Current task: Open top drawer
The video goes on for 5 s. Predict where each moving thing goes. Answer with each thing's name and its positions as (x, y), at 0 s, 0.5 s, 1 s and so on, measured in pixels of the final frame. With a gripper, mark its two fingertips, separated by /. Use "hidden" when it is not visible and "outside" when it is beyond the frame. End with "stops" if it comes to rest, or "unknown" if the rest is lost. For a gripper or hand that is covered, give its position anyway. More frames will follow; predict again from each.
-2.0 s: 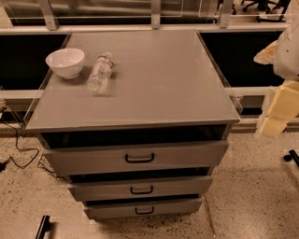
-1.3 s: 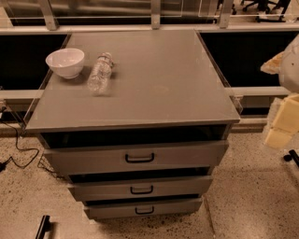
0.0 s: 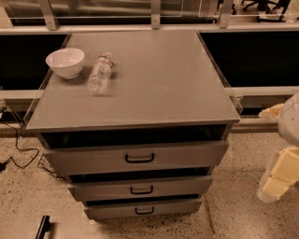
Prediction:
robot gripper with yellow fingers: (260, 114)/(264, 198) (254, 118)/(258, 203) (248, 122)/(251, 207) (239, 125)/(242, 209) (225, 129)/(226, 207) (213, 134)/(213, 208) (204, 142)/(203, 212) (196, 142)/(196, 210) (192, 140)/(191, 206) (187, 137)/(185, 201) (183, 135)/(182, 196)

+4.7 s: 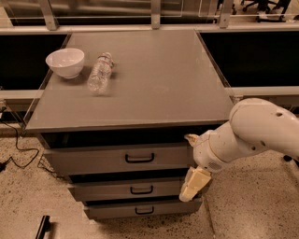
gray top drawer: (136, 150) (136, 150) (136, 150) (136, 151) (136, 151) (136, 152) (136, 153) (136, 155) (136, 157) (137, 158) (137, 160)
robot gripper with yellow fingers: (185, 136)/(184, 199) (181, 134)/(181, 195) (179, 133)/(180, 192) (179, 133)/(181, 192) (181, 136)/(184, 194) (183, 139)/(188, 196) (188, 141)/(193, 199) (192, 144)/(198, 204) (194, 148)/(201, 210) (195, 149)/(203, 211) (197, 153)/(206, 216)

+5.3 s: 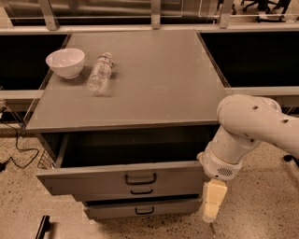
robot gripper with yellow fingers: (198, 156)/(208, 220) (198, 160)/(209, 222) (200, 166)/(212, 227) (202, 160)/(213, 220) (203, 155)/(212, 209) (203, 157)/(210, 194) (204, 167)/(207, 173) (206, 167)/(208, 173) (205, 167)/(207, 172) (202, 166)/(204, 172) (200, 165)/(202, 171)

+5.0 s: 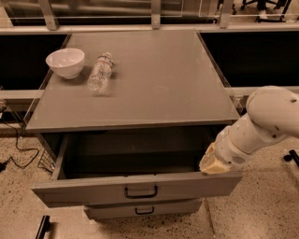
gray top drawer: (137, 168) (137, 168) (137, 168) (137, 168) (137, 169) (137, 169) (138, 186) stops
robot gripper with yellow fingers: (200, 165)/(202, 171) (196, 165)/(198, 171) (192, 166)/(194, 170) (190, 166)/(191, 171) (189, 166)/(191, 171) (189, 166)/(190, 171) (191, 140)/(201, 197) (187, 147)/(195, 190) (182, 157)/(185, 178) (181, 165)/(183, 174) (184, 171)/(185, 176)

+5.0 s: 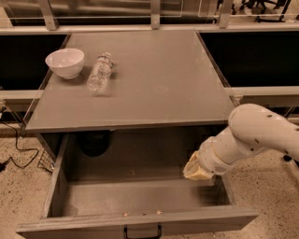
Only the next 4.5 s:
robot gripper with yellow fingers: (184, 171)/(185, 176) (187, 176)/(189, 181) (189, 179)/(191, 184) (190, 182)/(191, 187) (191, 185)/(192, 190) (192, 187)/(194, 193) (193, 190)/(195, 196) (193, 190)/(195, 199) (192, 185)/(196, 202) (192, 180)/(197, 205)

